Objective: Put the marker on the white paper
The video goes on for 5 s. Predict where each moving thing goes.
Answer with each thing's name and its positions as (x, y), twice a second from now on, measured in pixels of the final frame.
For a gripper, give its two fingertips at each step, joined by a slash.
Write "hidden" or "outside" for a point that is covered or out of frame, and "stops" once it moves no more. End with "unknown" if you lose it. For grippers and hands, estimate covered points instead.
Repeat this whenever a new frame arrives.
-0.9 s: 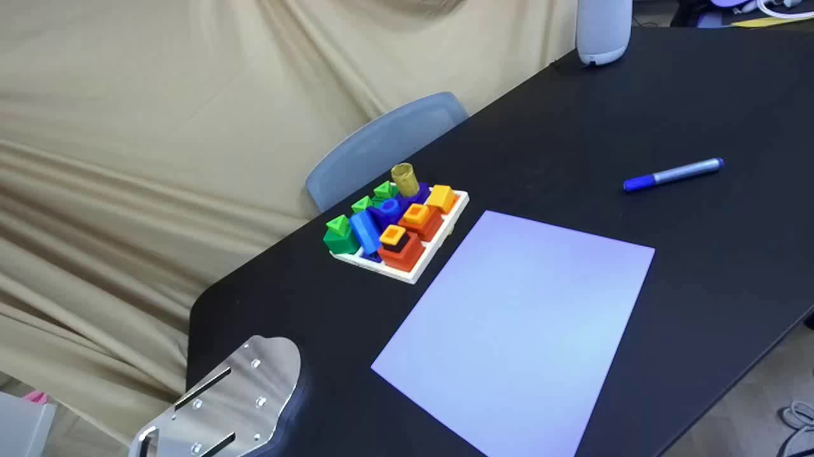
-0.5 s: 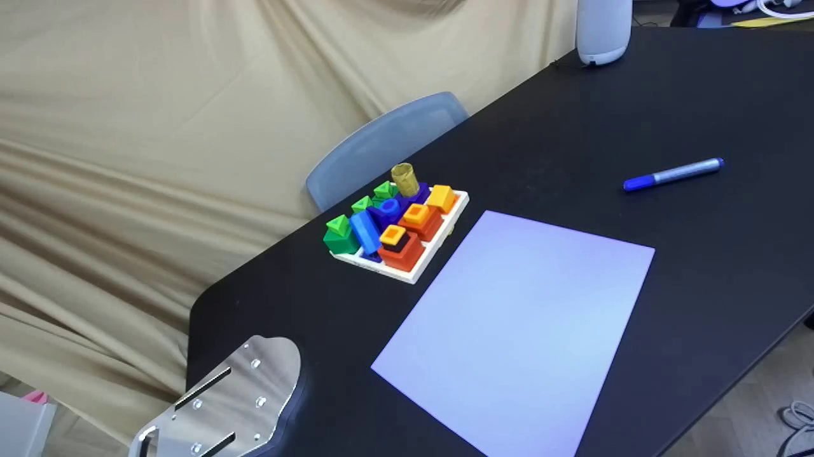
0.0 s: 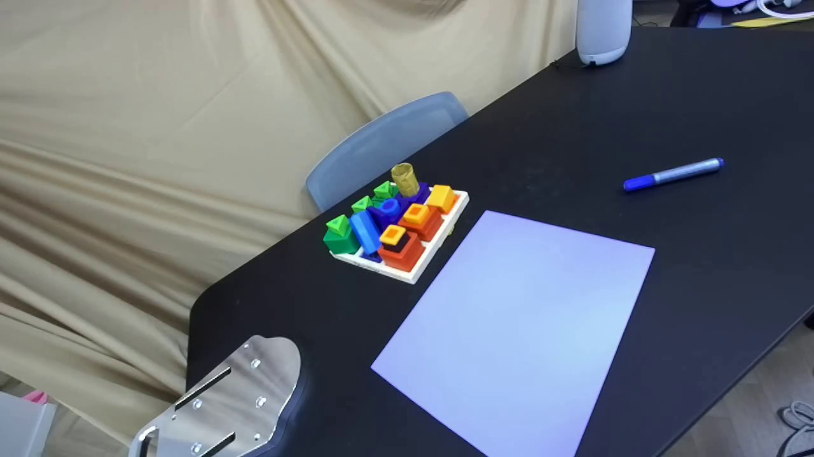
black robot gripper: outside outside outside (733, 46)/(720, 12) (643, 118)/(630, 74) (628, 138)/(612, 91) (670, 141)/(657, 96) (688, 154)/(675, 111) (695, 170)/(680, 130) (695, 180)/(681, 145) (679, 178)/(670, 154)

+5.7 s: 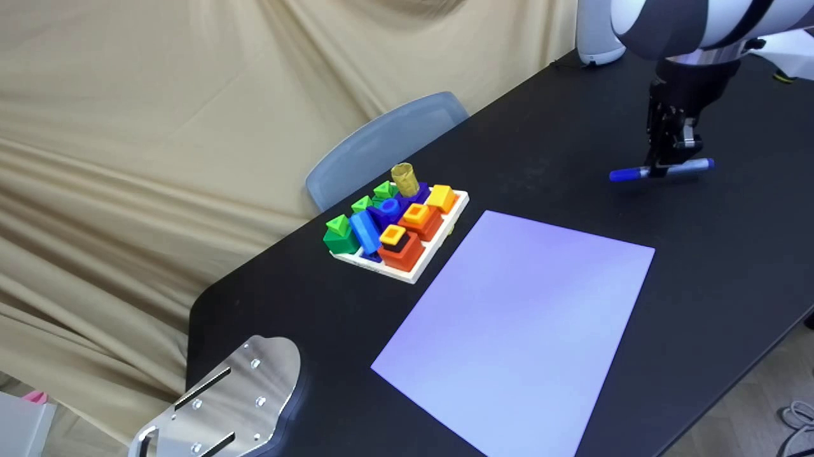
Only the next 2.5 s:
blue-capped marker: (661, 170) (601, 175) (542, 207) (516, 234) (523, 246) (526, 250)
black robot gripper: (658, 175)/(656, 166) (594, 181)/(595, 172) (533, 212)/(535, 203) (506, 239)/(510, 230) (513, 250)/(516, 240) (509, 260)/(524, 235)

